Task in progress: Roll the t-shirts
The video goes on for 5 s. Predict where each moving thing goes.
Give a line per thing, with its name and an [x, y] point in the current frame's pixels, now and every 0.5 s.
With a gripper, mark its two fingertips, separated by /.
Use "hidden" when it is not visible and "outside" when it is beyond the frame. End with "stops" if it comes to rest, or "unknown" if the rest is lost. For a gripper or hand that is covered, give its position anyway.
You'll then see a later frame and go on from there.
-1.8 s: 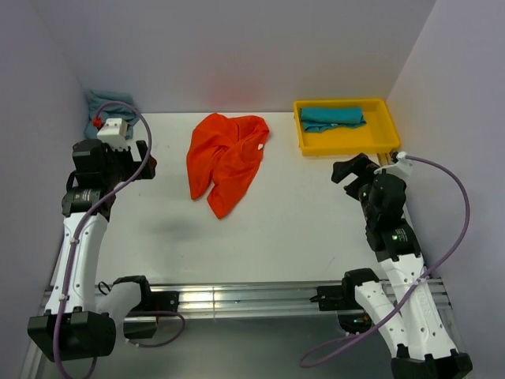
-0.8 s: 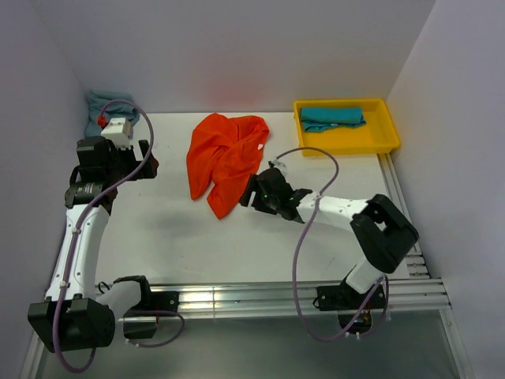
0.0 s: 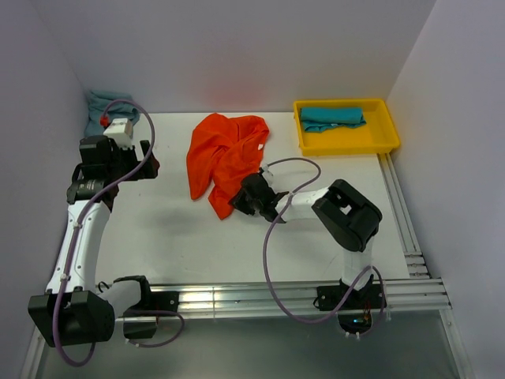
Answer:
orange t-shirt: [226, 158] [233, 159] [242, 166] [245, 168] [245, 170] [245, 171] [245, 171] [247, 169] [245, 166] [234, 159] [226, 151]
robot's left gripper: [132, 165]/[158, 164] [151, 169]/[172, 170] [188, 195]/[199, 200] [188, 210]/[199, 218] [193, 220]/[204, 230] [193, 212]/[205, 225] [200, 226]/[207, 236] [200, 225]/[200, 225] [165, 162]/[165, 162] [123, 123]/[123, 123] [128, 104]/[128, 104]
robot's right gripper: [230, 202]/[232, 204] [257, 186]/[257, 186] [290, 200]/[290, 200] [297, 198]/[297, 198] [297, 198]/[297, 198] [297, 199]/[297, 199] [297, 199]/[297, 199] [298, 197]/[298, 197] [309, 172]/[309, 172] [318, 138]/[318, 138] [306, 98]/[306, 98]

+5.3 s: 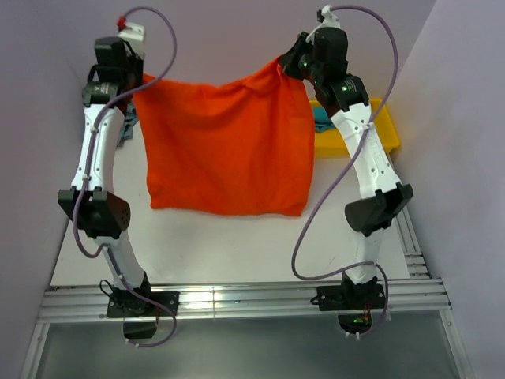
orange t-shirt: [226, 146] [224, 132] [226, 155] [227, 176] [230, 183] [229, 183] [227, 180] [226, 176] stops
robot's left gripper: [135, 74]/[135, 74] [116, 88]/[116, 88] [142, 183]/[142, 183] [143, 222]/[143, 222] [140, 227]/[140, 227] [139, 233]/[139, 233] [142, 210]/[142, 210] [145, 194]/[145, 194] [146, 189]/[146, 189] [146, 185]/[147, 185] [142, 180]/[149, 183]
robot's right gripper: [280, 59]/[280, 59] [293, 77]/[293, 77] [286, 194]/[286, 194] [281, 232]/[281, 232] [287, 236]/[287, 236] [290, 242]/[290, 242] [287, 216]/[287, 216] [286, 197]/[286, 197] stops

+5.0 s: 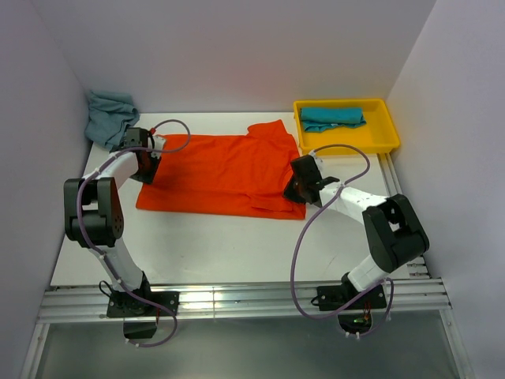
robot's left gripper: [142, 180]/[149, 183] [138, 178]/[149, 182] [136, 188]/[148, 192] [137, 191]/[149, 195] [138, 192]/[149, 196] [138, 192]/[149, 196] [140, 195]/[150, 199] [141, 196]/[151, 200] [141, 197]/[152, 201] [141, 196]/[153, 201] [142, 193]/[155, 198]
robot's right gripper: [285, 195]/[285, 195] [281, 195]/[290, 200] [286, 186]/[296, 192] [286, 209]/[294, 213] [285, 210]/[291, 214] [285, 198]/[285, 198] [285, 184]/[285, 184] [279, 179]/[279, 179] [279, 171]/[281, 172] [284, 167]/[290, 172] [288, 173]/[297, 180]

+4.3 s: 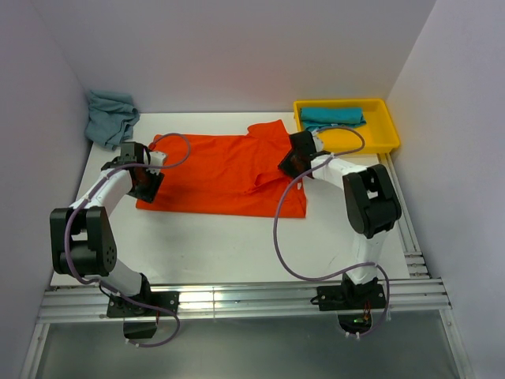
robot's left gripper: [141, 197]/[152, 201] [142, 194]/[154, 199] [143, 193]/[155, 198] [143, 194]/[155, 199] [143, 195]/[155, 199] [143, 195]/[155, 199] [142, 194]/[156, 200] [133, 189]/[150, 195] [122, 207]/[141, 210] [129, 213]/[145, 213] [129, 207]/[144, 205]
robot's right gripper: [280, 168]/[285, 172] [290, 172]/[299, 180] [284, 171]/[290, 175] [274, 185]/[274, 185] [262, 199]/[262, 199] [256, 183]/[256, 183] [262, 179]/[265, 181] [274, 166]/[284, 171] [297, 209]/[308, 216] stops

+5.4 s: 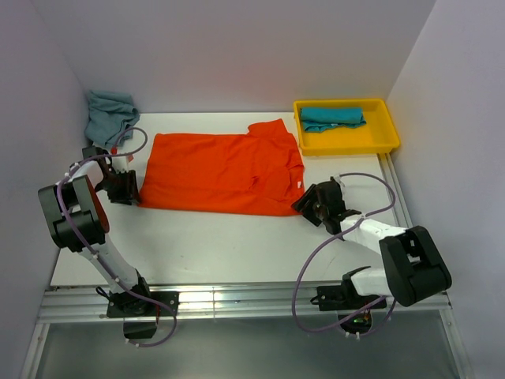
orange t-shirt: [227, 172] [228, 173] [229, 177] [227, 187] [225, 199] stops
robot's left gripper: [132, 203]/[141, 202] [140, 204]/[140, 204] [141, 203]/[141, 203] [138, 223]/[138, 223] [133, 234]/[133, 234] [121, 227]/[133, 229] [108, 173]/[121, 175] [128, 150]/[140, 152] [138, 157]/[148, 157] [148, 161]/[158, 162] [156, 163]/[158, 163]
robot's right gripper: [293, 205]/[303, 213] [297, 211]/[300, 213] [303, 217]/[303, 217] [304, 226]/[304, 226] [299, 243]/[299, 243] [296, 237]/[310, 246] [294, 176]/[309, 184] [271, 133]/[283, 138] [274, 140]/[286, 144] [275, 148]/[286, 152] [278, 150]/[279, 151]

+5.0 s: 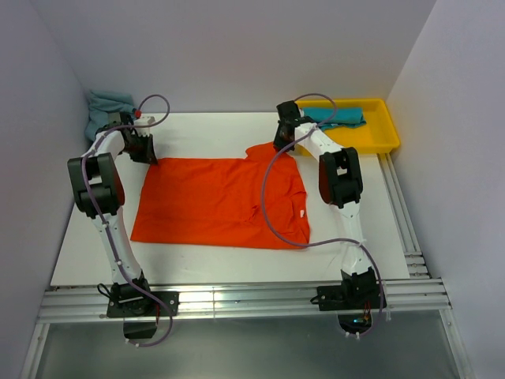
orange t-shirt: [224, 201] [224, 201] [225, 201] [223, 203] [222, 213] stops
robot's left gripper: [157, 163]/[158, 163] [157, 160]/[159, 160] [158, 161]/[158, 161] [152, 165]/[152, 165] [147, 180]/[147, 180] [144, 190]/[144, 190] [146, 202]/[146, 202] [134, 202]/[140, 204] [128, 191]/[136, 194] [154, 187]/[161, 189] [152, 208]/[158, 210]
robot's right gripper: [278, 150]/[279, 151] [282, 154]/[282, 154] [283, 146]/[283, 146] [280, 164]/[280, 164] [288, 189]/[288, 189] [289, 202]/[289, 202] [290, 210]/[290, 210] [289, 214]/[293, 216] [287, 208]/[294, 212] [275, 190]/[283, 193] [267, 190]/[274, 192]

